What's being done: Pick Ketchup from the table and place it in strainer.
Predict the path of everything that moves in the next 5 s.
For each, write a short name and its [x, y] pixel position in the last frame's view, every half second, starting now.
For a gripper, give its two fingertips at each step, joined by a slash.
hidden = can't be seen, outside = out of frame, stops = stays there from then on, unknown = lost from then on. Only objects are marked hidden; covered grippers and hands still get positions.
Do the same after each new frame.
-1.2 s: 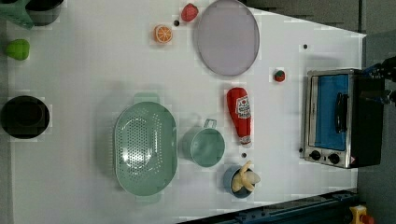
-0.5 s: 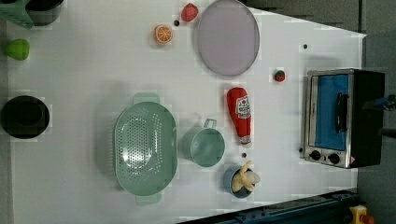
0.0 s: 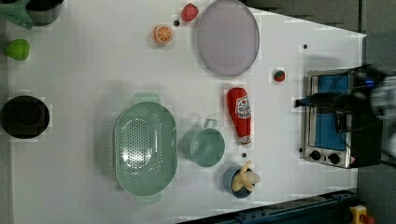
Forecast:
red ketchup bottle: [239, 114] [239, 114] [239, 114] [239, 114] [243, 112] [272, 106] [282, 104] [227, 121] [172, 138] [146, 144] [143, 144]
black two-finger gripper: [295, 103]/[317, 109] [260, 115]/[282, 115] [245, 112]/[266, 113] [232, 117]/[251, 116] [235, 116]/[250, 115] [263, 111]/[278, 112] [270, 109]/[287, 111] [214, 125]/[232, 127] [157, 141]/[176, 142] [138, 138]/[161, 138] [160, 120]/[183, 123]

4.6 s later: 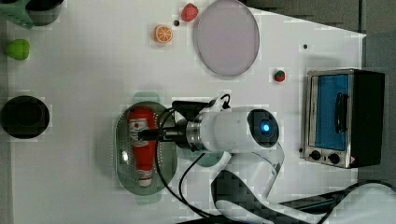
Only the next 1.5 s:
black two-finger gripper: [138, 135]/[161, 135] [171, 114]/[195, 118] [271, 82]/[297, 104] [365, 70]/[368, 106]

